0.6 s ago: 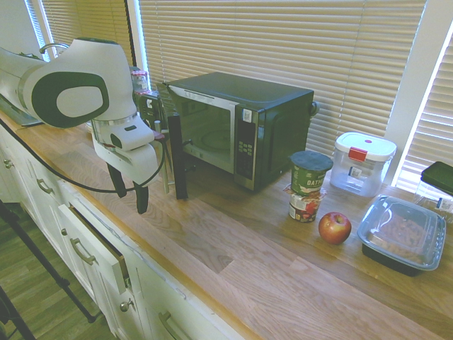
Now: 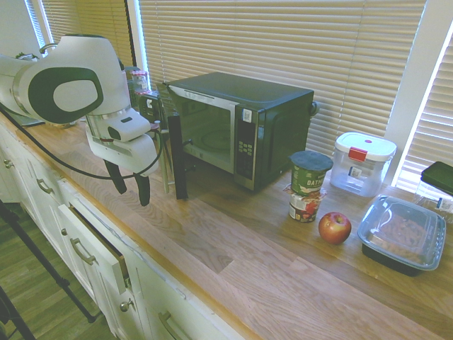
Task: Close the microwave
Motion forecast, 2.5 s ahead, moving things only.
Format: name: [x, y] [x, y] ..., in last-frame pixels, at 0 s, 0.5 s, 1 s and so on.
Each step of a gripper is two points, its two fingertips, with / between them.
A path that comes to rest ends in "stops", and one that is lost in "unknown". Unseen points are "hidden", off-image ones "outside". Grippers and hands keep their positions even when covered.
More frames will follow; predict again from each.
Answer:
black microwave door: [170, 135] [170, 135] [170, 135] [176, 134] [189, 132] [195, 130]
gripper: [144, 199]/[125, 189] [137, 169]/[120, 162] [148, 147]/[135, 142] [171, 143]/[161, 136] [199, 133]/[189, 126] [209, 131]/[197, 124]

